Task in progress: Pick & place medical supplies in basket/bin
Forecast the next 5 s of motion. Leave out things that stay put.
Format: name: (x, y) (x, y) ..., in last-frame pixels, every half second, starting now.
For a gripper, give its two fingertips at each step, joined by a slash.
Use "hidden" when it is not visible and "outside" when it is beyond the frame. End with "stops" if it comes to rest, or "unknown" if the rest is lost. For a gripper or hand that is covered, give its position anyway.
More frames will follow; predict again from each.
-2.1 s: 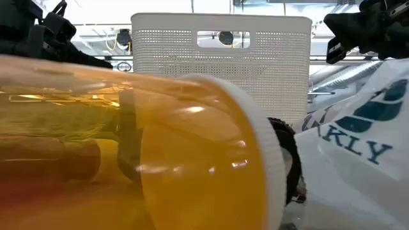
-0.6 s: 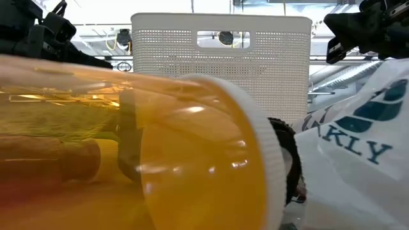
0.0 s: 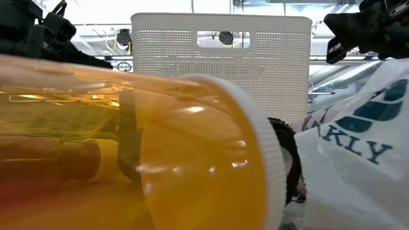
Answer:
robot's left gripper: (113, 67)/(111, 65) (113, 67)/(111, 65) (113, 67)/(111, 65) (113, 67)/(111, 65) (114, 64)/(112, 62) (114, 63)/(112, 61) (114, 61)/(112, 60) (114, 65)/(112, 62) (115, 67)/(114, 64) (117, 61)/(116, 59) (117, 59)/(116, 57)
robot's right gripper: (325, 41)/(325, 41) (325, 41)/(325, 41) (325, 41)/(325, 41) (325, 41)/(325, 41) (325, 44)/(325, 44) (332, 12)/(332, 12) outside outside outside outside outside

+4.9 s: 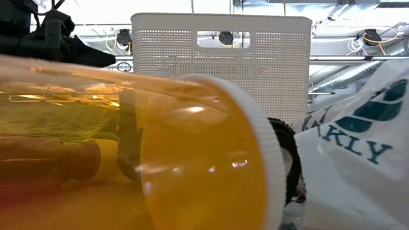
white patterned plastic pouch: (366, 153) (363, 158) (360, 164) hidden hidden hidden (222, 51) hidden hidden hidden hidden
white perforated basket: (221, 86) (221, 86) (221, 86) (221, 86) (221, 86) (221, 86) (221, 86) (221, 86) (213, 85) (200, 83) (200, 83)
black bandage roll: (214, 160) (214, 160) (214, 160) (212, 158) (209, 154) (206, 150) stops
robot's left gripper: (117, 59)/(116, 57) (117, 60)/(116, 58) (117, 60)/(116, 58) (117, 60)/(116, 58) (116, 67)/(116, 65) (116, 67)/(116, 66) (116, 72)/(115, 71) stops
robot's right gripper: outside outside outside outside outside outside outside (222, 71)/(222, 71) (212, 97)/(211, 97) (213, 128)/(213, 128) (220, 118)/(216, 116)

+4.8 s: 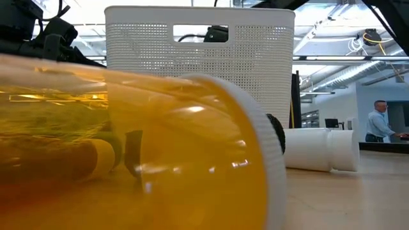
white perforated basket: (200, 83) (200, 83) (200, 83) (203, 83) (210, 83) (217, 83) (221, 83) stops
robot's left gripper: (116, 72)/(115, 71) (115, 77)/(115, 74) (117, 88)/(117, 86) (118, 94)/(119, 92) (130, 86)/(130, 84) (147, 100)/(148, 99) (159, 103)/(160, 101) (158, 103)/(159, 102) (140, 100)/(141, 100) (126, 90)/(125, 89) (128, 79)/(127, 77)
robot's right gripper: (217, 122)/(215, 122) (224, 95)/(222, 92) (239, 31)/(239, 31) (280, 32)/(280, 32) (288, 62)/(288, 62) (289, 64)/(289, 65) (290, 69)/(290, 69) (288, 72)/(288, 72) (301, 86)/(301, 86) (307, 77)/(307, 77) (307, 75)/(307, 75)

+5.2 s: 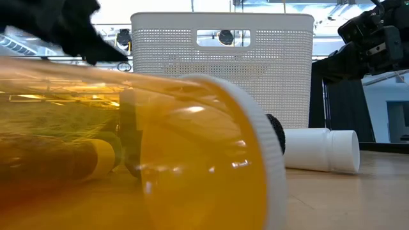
green bandage roll: (72, 151) (72, 151) (72, 151) (72, 151) (71, 147) (67, 66) (76, 6) (92, 15) (132, 29) (189, 36) (235, 42)
robot's left gripper: (128, 54)/(127, 52) outside (60, 83)/(17, 66) (81, 135)/(23, 132) (73, 175)/(19, 196) (68, 94)/(61, 91) outside (108, 16)/(108, 13) (123, 10)/(125, 8) (204, 16)/(205, 14) (252, 48)/(253, 46)
robot's right gripper: (306, 75)/(306, 75) (307, 76)/(307, 76) (306, 74)/(306, 74) (306, 73)/(306, 73) (306, 75)/(306, 75) (307, 76)/(307, 76) (306, 75)/(306, 75) (306, 74)/(306, 74) (303, 80)/(303, 80) (299, 78)/(299, 78) (300, 85)/(300, 85)

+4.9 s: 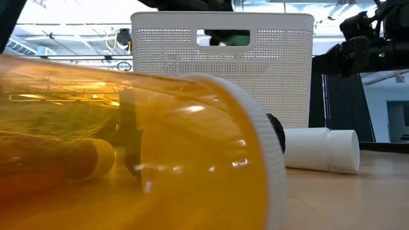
robot's left gripper: (251, 37)/(252, 34) (257, 87)/(257, 86) (254, 114)/(255, 113) (256, 118)/(255, 118) (258, 130)/(257, 130) (261, 132)/(258, 135) (261, 87)/(260, 92) (191, 19)/(188, 16) (155, 25)/(155, 25) (127, 49)/(127, 49) (122, 64)/(122, 64)
robot's right gripper: (300, 83)/(300, 83) (300, 87)/(300, 87) (300, 88)/(300, 88) (300, 86)/(300, 86) (300, 87)/(300, 87) (300, 87)/(300, 87) (300, 86)/(300, 86) (301, 84)/(301, 84) (303, 76)/(303, 76) (304, 77)/(304, 77) (304, 33)/(304, 33)

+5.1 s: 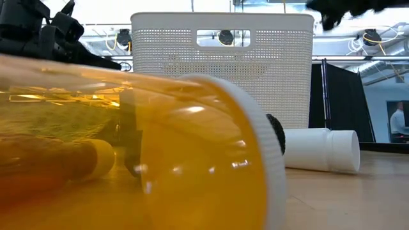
robot's left gripper: (122, 65)/(122, 65) (123, 66)/(123, 66) (124, 52)/(124, 52) (124, 53)/(124, 52) (124, 53)/(124, 52) (124, 53)/(124, 52) (124, 53)/(124, 52) (124, 53)/(124, 52) (124, 53)/(124, 52) (124, 66)/(123, 65) (124, 67)/(124, 66)
robot's right gripper: (308, 13)/(307, 14) outside (349, 28)/(332, 48) (320, 88)/(321, 100) (313, 145)/(317, 150) (323, 190)/(325, 184) (324, 160)/(320, 159) outside outside outside outside/(344, 7)

